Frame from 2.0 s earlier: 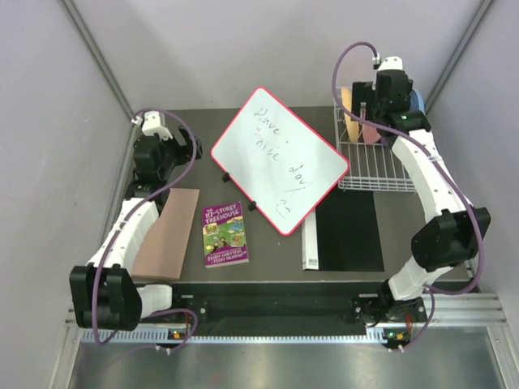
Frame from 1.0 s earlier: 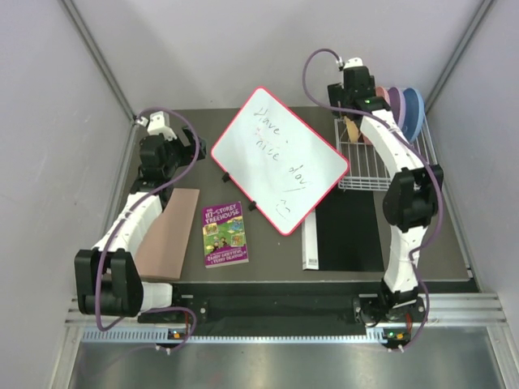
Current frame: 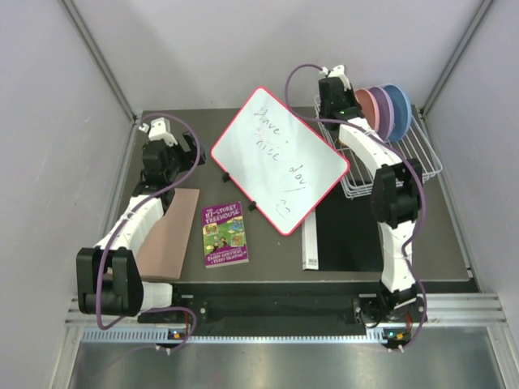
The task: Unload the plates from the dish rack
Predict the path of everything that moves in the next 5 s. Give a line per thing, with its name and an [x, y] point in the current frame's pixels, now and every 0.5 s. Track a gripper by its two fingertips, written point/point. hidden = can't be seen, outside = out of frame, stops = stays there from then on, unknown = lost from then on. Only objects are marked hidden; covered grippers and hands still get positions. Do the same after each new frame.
yellow plate: [348, 118] [358, 102] [352, 81] [329, 97] [297, 138] [275, 139] [225, 126] [175, 136] [178, 152] [179, 159] [176, 158]
robot's left gripper: [178, 155]/[203, 147] [178, 155]/[202, 148] [188, 151]/[211, 145] [227, 132]/[244, 131] [256, 136]/[273, 139] [257, 136]/[257, 136] [192, 131]/[192, 131] [155, 156]/[156, 156] [157, 166]/[157, 165] [148, 178]/[163, 163] [144, 163]/[161, 147]
robot's right gripper: [359, 107]/[360, 107] [378, 90]/[379, 90] [386, 80]/[387, 80] [355, 104]/[356, 104] [329, 134]/[329, 134] [320, 137]/[324, 136] [333, 127]/[359, 124] [357, 121]/[383, 122] [358, 124]/[382, 126] [364, 120]/[388, 122] [369, 105]/[391, 106]

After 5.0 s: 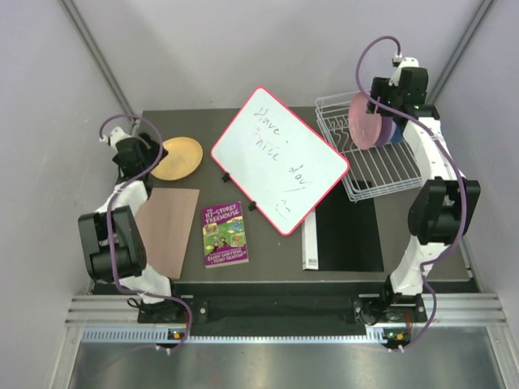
pink plate: [365, 121] [365, 121] [360, 121] [360, 117] [350, 103] [337, 94] [301, 126] [291, 131] [285, 136] [277, 139] [236, 131]
robot's left gripper: [144, 163]/[161, 147] [154, 155]/[171, 141] [157, 159]/[174, 146] [166, 159]/[183, 147] [175, 157]/[193, 146] [214, 138]/[230, 133] [232, 132]/[247, 131] [236, 129]/[252, 130] [238, 129]/[254, 131] [254, 139]/[255, 139] [221, 136]/[224, 136]
robot's right gripper: [369, 105]/[391, 106] [371, 116]/[382, 115] [377, 114]/[378, 114] [377, 110]/[378, 110] [396, 97]/[397, 97] [365, 97]/[366, 97] [330, 126]/[330, 126] [324, 127]/[324, 127] [315, 132]/[315, 132] [307, 134]/[308, 134] [325, 121]/[346, 119]

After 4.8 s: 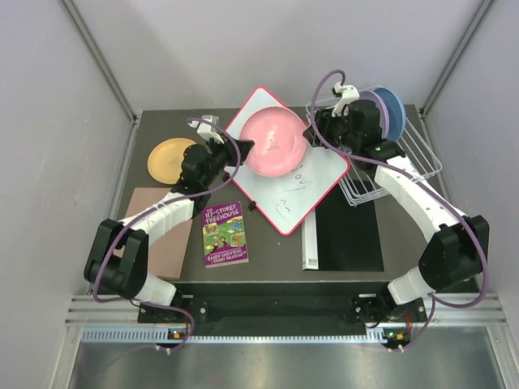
pink plate: [273, 141] [192, 119] [171, 152] [175, 157] [179, 161] stops
purple plate: [372, 118] [372, 118] [372, 118] [372, 118] [372, 118] [372, 118] [369, 117] [366, 117] [376, 99] [344, 102] [306, 121]
robot's left gripper: [249, 141]/[251, 141] [171, 130]/[174, 129] [155, 165]/[157, 163] [160, 174]/[167, 164] [148, 166]/[162, 148] [141, 157]/[157, 139] [145, 150]/[162, 135] [155, 154]/[172, 139] [162, 154]/[180, 140] [198, 136]/[217, 129] [236, 131]/[254, 130]
robot's right gripper: [304, 133]/[318, 131] [354, 109]/[377, 108] [361, 121]/[383, 121] [360, 126]/[380, 127] [367, 117]/[388, 118] [373, 112]/[390, 111] [388, 115]/[389, 115] [378, 117]/[379, 116] [400, 106]/[401, 106] [374, 98]/[375, 98] [331, 131]/[332, 131]

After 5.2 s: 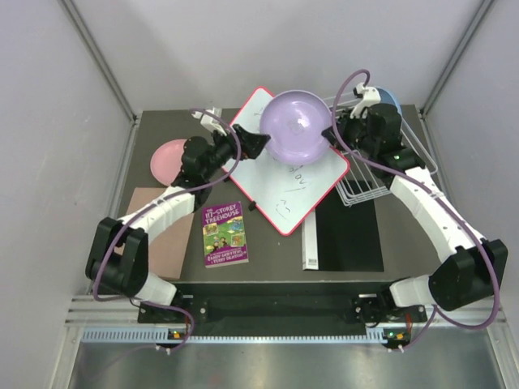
purple plate: [297, 127] [290, 130] [279, 131] [175, 107] [162, 145] [171, 155] [179, 161] stops
robot's left gripper: [250, 134]/[268, 135] [264, 133]/[269, 134] [253, 131]/[255, 131] [152, 125]/[155, 123] [145, 162]/[147, 160] [154, 170]/[156, 169] [154, 181]/[169, 163] [151, 163]/[168, 146] [171, 148]/[190, 135] [174, 154]/[193, 141] [175, 154]/[195, 142]
robot's right gripper: [324, 132]/[325, 132] [317, 137]/[318, 137] [312, 135]/[327, 134] [368, 123]/[387, 125] [376, 128]/[394, 132] [377, 126]/[394, 131] [379, 122]/[396, 126] [394, 111]/[414, 114] [401, 116]/[409, 115] [400, 113]/[401, 113] [408, 118]/[408, 118]

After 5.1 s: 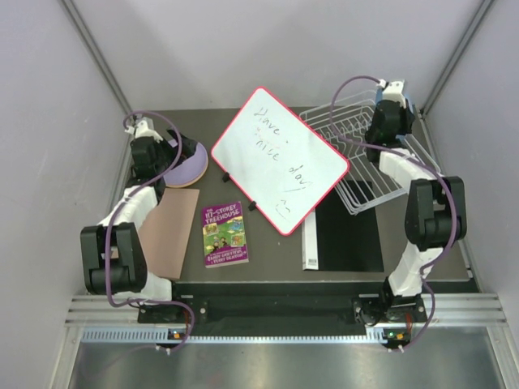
blue plate: [394, 111] [387, 96] [333, 113] [300, 133] [251, 125] [176, 110] [166, 149] [169, 155] [179, 160] stops
robot's left gripper: [176, 154]/[196, 142] [189, 145]/[206, 135] [225, 132]/[242, 131] [258, 128]/[276, 133] [262, 130]/[264, 130] [156, 124]/[158, 123] [148, 165]/[150, 163] [152, 168]/[154, 166] [151, 175]/[167, 159] [154, 159]/[172, 145] [181, 136]/[206, 135]
robot's right gripper: [413, 116]/[414, 116] [419, 103]/[420, 103] [361, 123]/[362, 123] [329, 136]/[330, 136] [320, 134]/[336, 133] [359, 129]/[381, 131] [355, 131]/[376, 132] [351, 137]/[370, 138] [351, 137]/[369, 138] [353, 137]/[374, 138] [371, 148]/[401, 153]

